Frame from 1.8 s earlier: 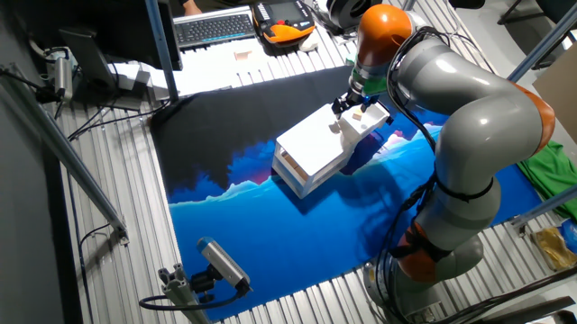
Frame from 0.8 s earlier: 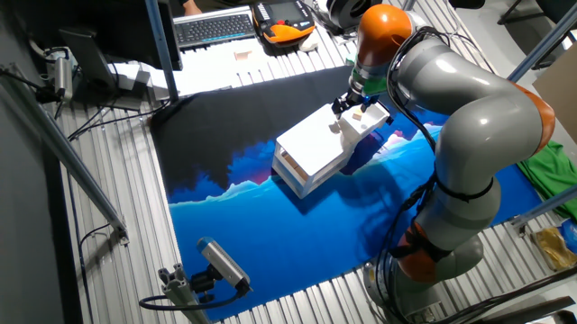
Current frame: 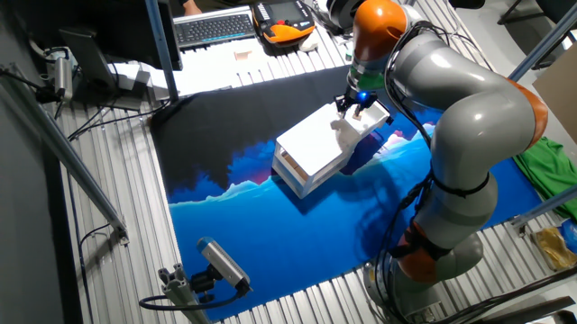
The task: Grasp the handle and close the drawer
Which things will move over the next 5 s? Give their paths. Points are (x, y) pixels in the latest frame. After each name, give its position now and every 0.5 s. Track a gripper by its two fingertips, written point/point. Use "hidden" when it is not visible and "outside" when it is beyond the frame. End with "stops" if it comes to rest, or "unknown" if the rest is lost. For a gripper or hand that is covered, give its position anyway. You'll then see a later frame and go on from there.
gripper: (342, 115)/(354, 113) (347, 114)/(349, 114) (348, 113)/(348, 113) (352, 110)/(352, 110) (359, 104)/(359, 104) (361, 102)/(361, 102) (362, 100)/(362, 100) (364, 98)/(364, 98) stops

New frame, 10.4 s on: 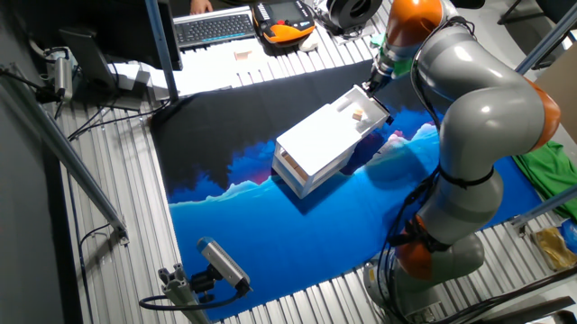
gripper: (368, 94)/(368, 94) (371, 89)/(371, 89) (376, 83)/(376, 83) (377, 82)/(377, 82) (378, 81)/(378, 81) (378, 81)/(378, 81) (378, 81)/(378, 81) (379, 82)/(379, 82) stops

